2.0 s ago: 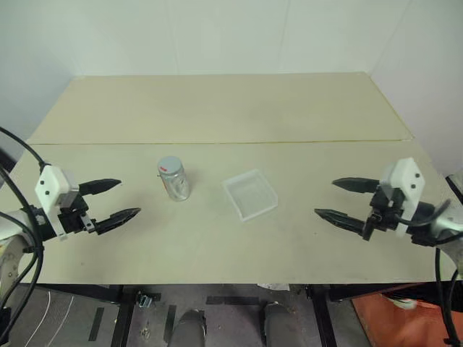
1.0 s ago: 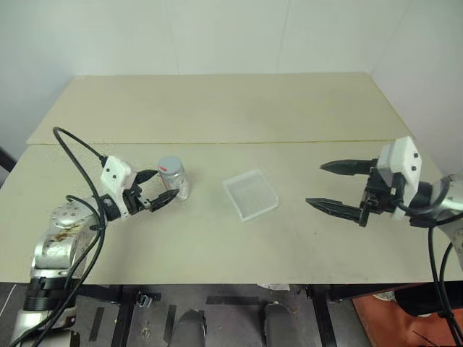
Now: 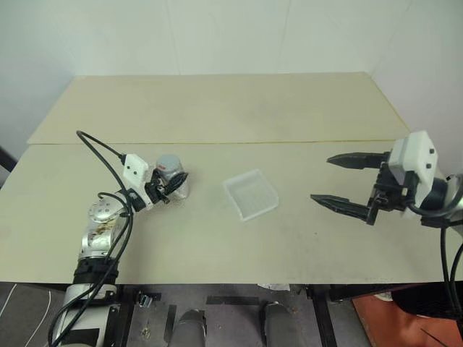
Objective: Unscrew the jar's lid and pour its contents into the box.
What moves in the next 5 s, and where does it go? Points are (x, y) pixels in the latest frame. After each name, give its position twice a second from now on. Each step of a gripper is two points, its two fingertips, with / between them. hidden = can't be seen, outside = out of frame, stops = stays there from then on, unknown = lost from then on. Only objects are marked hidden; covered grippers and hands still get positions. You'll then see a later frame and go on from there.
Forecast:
silver jar: (174, 179) (182, 173) (225, 163) (238, 165) (237, 171) (233, 175) (226, 170) (229, 166) (228, 167) (218, 168) (227, 166)
gray lid with red mark: (169, 163) (179, 157) (223, 142) (237, 144) (237, 151) (233, 156) (224, 150) (228, 146) (226, 147) (217, 149) (226, 146)
left gripper: (174, 163)/(188, 173) (187, 158)/(199, 171) (236, 149)/(243, 167) (250, 151)/(255, 171) (251, 158)/(254, 179) (249, 163)/(250, 185) (239, 154)/(243, 175) (242, 152)/(245, 172) (240, 153)/(244, 173) (231, 153)/(235, 174) (239, 152)/(243, 173)
right gripper: (326, 160)/(310, 196) (305, 147)/(289, 183) (249, 127)/(234, 159) (240, 129)/(223, 156) (232, 140)/(226, 165) (232, 144)/(236, 175) (254, 136)/(247, 170) (231, 127)/(211, 154) (231, 131)/(213, 157) (273, 129)/(255, 153) (222, 124)/(203, 153)

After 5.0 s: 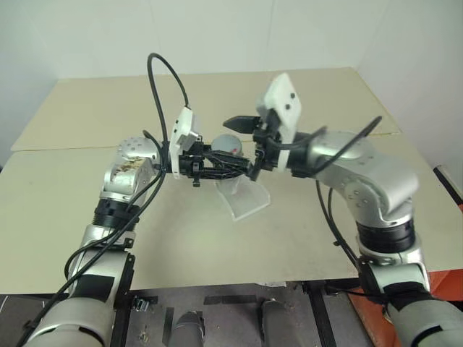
silver jar: (227, 166) (226, 165) (219, 164) (224, 164) (220, 163) (217, 162) (221, 164) stops
gray lid with red mark: (226, 146) (226, 145) (218, 144) (222, 144) (219, 142) (216, 143) (219, 144) stops
left gripper: (239, 152)/(243, 173) (239, 151)/(243, 171) (231, 150)/(237, 170) (236, 150)/(240, 170) (233, 149)/(237, 169) (229, 149)/(234, 169) (233, 151)/(238, 171) stops
right gripper: (222, 124)/(203, 153) (224, 123)/(205, 150) (250, 120)/(232, 146) (216, 126)/(200, 156) (231, 121)/(212, 150) (255, 120)/(236, 146) (225, 123)/(207, 154) (218, 122)/(200, 151) (235, 123)/(217, 153) (253, 119)/(234, 147) (240, 125)/(223, 155)

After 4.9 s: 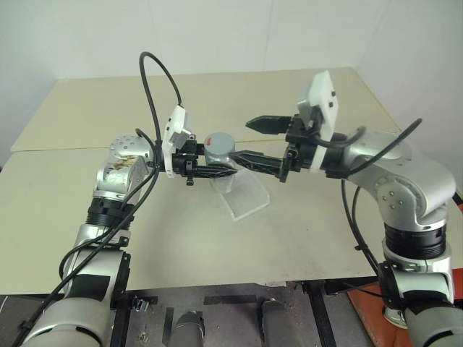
silver jar: (221, 165) (221, 165) (219, 165) (218, 166) (208, 159) (198, 153) (231, 143) (249, 144) (233, 140) (209, 139) (197, 165)
gray lid with red mark: (219, 145) (219, 145) (218, 144) (221, 127) (262, 163) (304, 199) (309, 200) (313, 200) (313, 200) (308, 198) (306, 197)
left gripper: (233, 151)/(238, 171) (233, 151)/(237, 171) (231, 151)/(236, 171) (231, 151)/(235, 171) (219, 146)/(225, 164) (208, 140)/(216, 156) (241, 139)/(249, 147) (259, 145)/(267, 149) (235, 131)/(246, 142) (206, 126)/(222, 137) (192, 153)/(209, 163)
right gripper: (245, 124)/(228, 155) (221, 127)/(203, 157) (218, 130)/(203, 155) (219, 116)/(206, 132) (260, 153)/(247, 167) (302, 191)/(288, 202) (297, 167)/(280, 184) (290, 152)/(274, 171) stops

